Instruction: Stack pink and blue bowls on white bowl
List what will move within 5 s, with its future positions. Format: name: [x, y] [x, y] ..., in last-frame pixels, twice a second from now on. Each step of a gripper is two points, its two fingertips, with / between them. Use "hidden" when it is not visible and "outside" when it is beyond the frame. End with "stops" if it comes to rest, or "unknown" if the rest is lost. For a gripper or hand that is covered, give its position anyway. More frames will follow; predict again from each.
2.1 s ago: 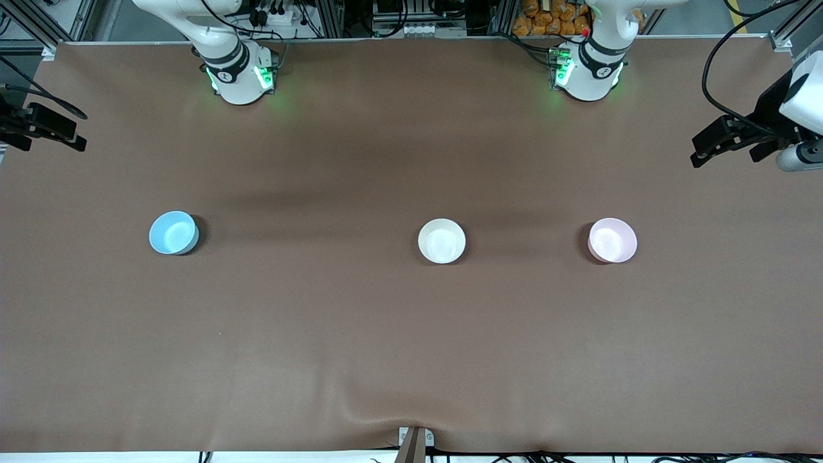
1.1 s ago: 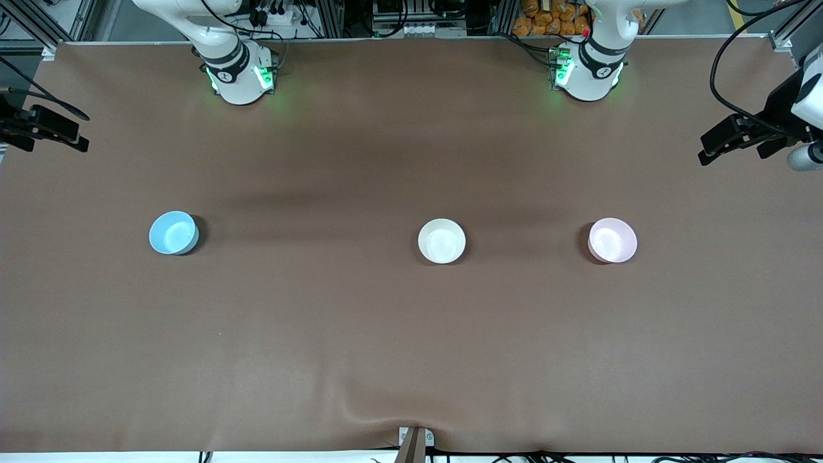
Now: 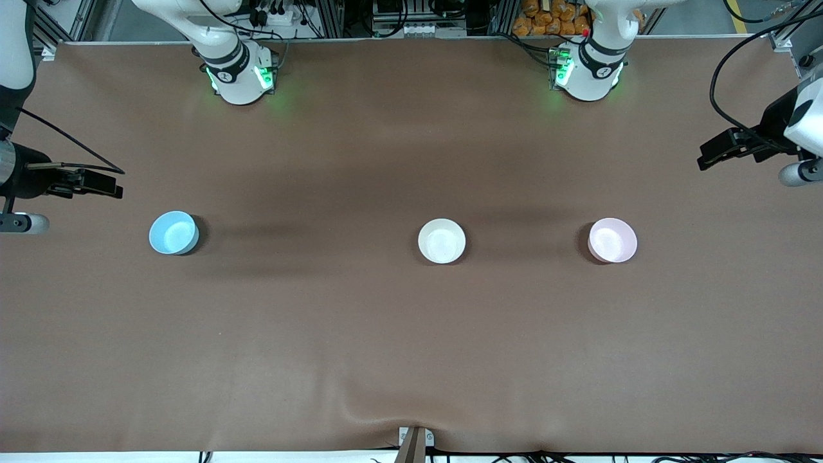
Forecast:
pink bowl: [612, 240] [612, 240] [612, 240] [612, 240] [612, 240] [612, 240] [612, 237] [607, 241] [584, 235] [524, 220] [464, 198]
robot's left gripper: [702, 166]/[752, 158] [685, 181]/[732, 173] [662, 204]/[703, 196] [653, 223]/[689, 217] [635, 241]/[668, 237] [626, 239]/[651, 236] [625, 237]/[634, 236] [627, 244]/[628, 244] [609, 238]/[610, 238] [545, 221]/[546, 221] [486, 197]/[487, 197]
robot's right gripper: [74, 193]/[119, 193] [73, 194]/[119, 194] [74, 194]/[119, 194] [75, 194]/[121, 194] [78, 193]/[123, 193] [77, 198]/[122, 198] [77, 198]/[122, 198] [78, 198]/[123, 198] [83, 197]/[127, 197] [82, 200]/[122, 203] [85, 216]/[122, 218]

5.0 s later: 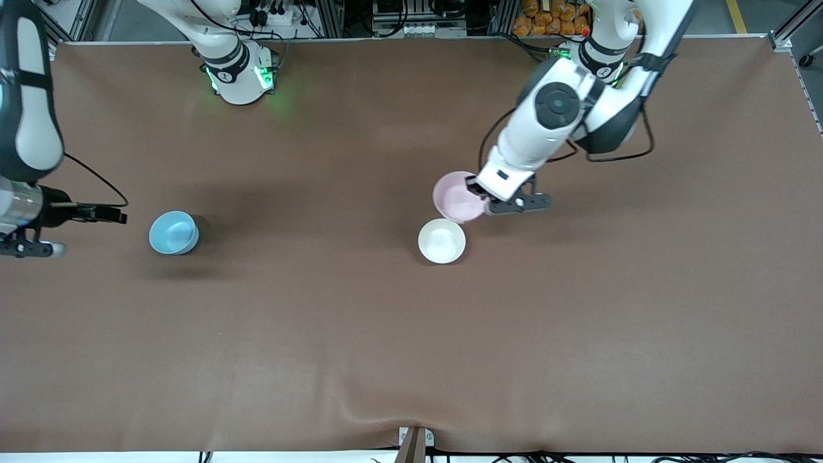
pink bowl: [460, 197] [443, 212] [443, 220] [444, 223] [441, 230] [440, 233] [440, 236] stops
blue bowl: [174, 233] [174, 233] [174, 233] [174, 233] [174, 233] [174, 233] [172, 237] [170, 243] [174, 238] [179, 232] [233, 213]
robot's left gripper: [482, 196]/[484, 196] [461, 209]/[462, 209] [462, 219]/[463, 219] [462, 221]/[463, 221] [461, 228]/[462, 228] [460, 230]/[461, 230] [452, 235]/[468, 232] [477, 243]/[511, 235] [567, 210]/[612, 199] [625, 179]/[674, 166] [674, 169]/[728, 160]
robot's right gripper: [87, 218]/[123, 219] [112, 240]/[147, 241] [127, 250]/[160, 251] [135, 239]/[166, 241] [135, 235]/[166, 237] [143, 236]/[163, 237] [153, 237]/[154, 237] [149, 241]/[150, 241] [127, 242]/[128, 242] [137, 233]/[138, 233] [205, 205]/[206, 205]

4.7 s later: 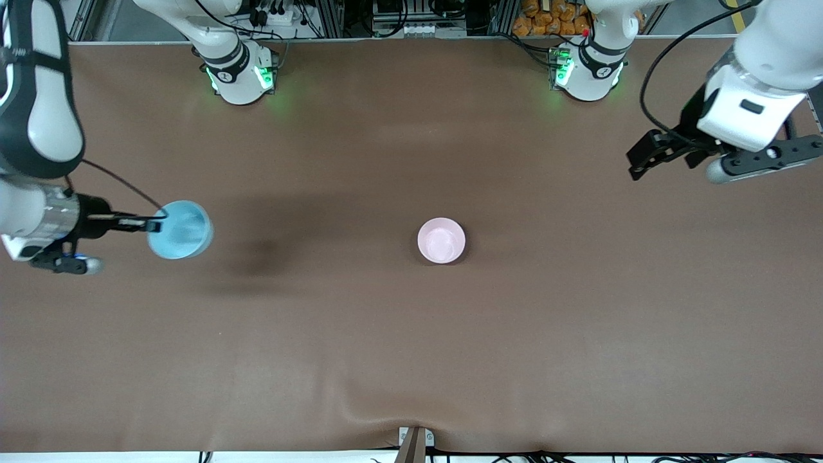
blue bowl: [180, 230] [257, 204] [356, 206] [424, 217] [440, 235] stops
robot's left gripper: [635, 176]/[686, 164] [684, 165]/[739, 157] stops
robot's right gripper: [158, 226]/[159, 226] [234, 200]/[235, 200] [353, 194]/[354, 195] [410, 201]/[411, 201] [419, 223]/[420, 223] [430, 225]/[430, 225] [430, 219]/[431, 219] [428, 223]/[429, 224] [427, 222]/[433, 227] [409, 222]/[432, 243] [312, 226]/[348, 243]

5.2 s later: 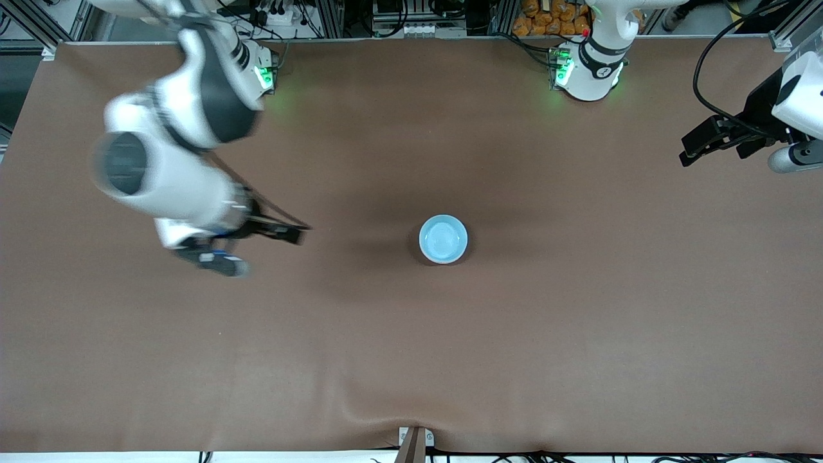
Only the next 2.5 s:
robot's right gripper: [261, 226]/[300, 239] [126, 218]/[166, 222] [53, 168]/[100, 166] [38, 158]/[92, 155] [32, 154]/[86, 155] [32, 156]/[84, 157]

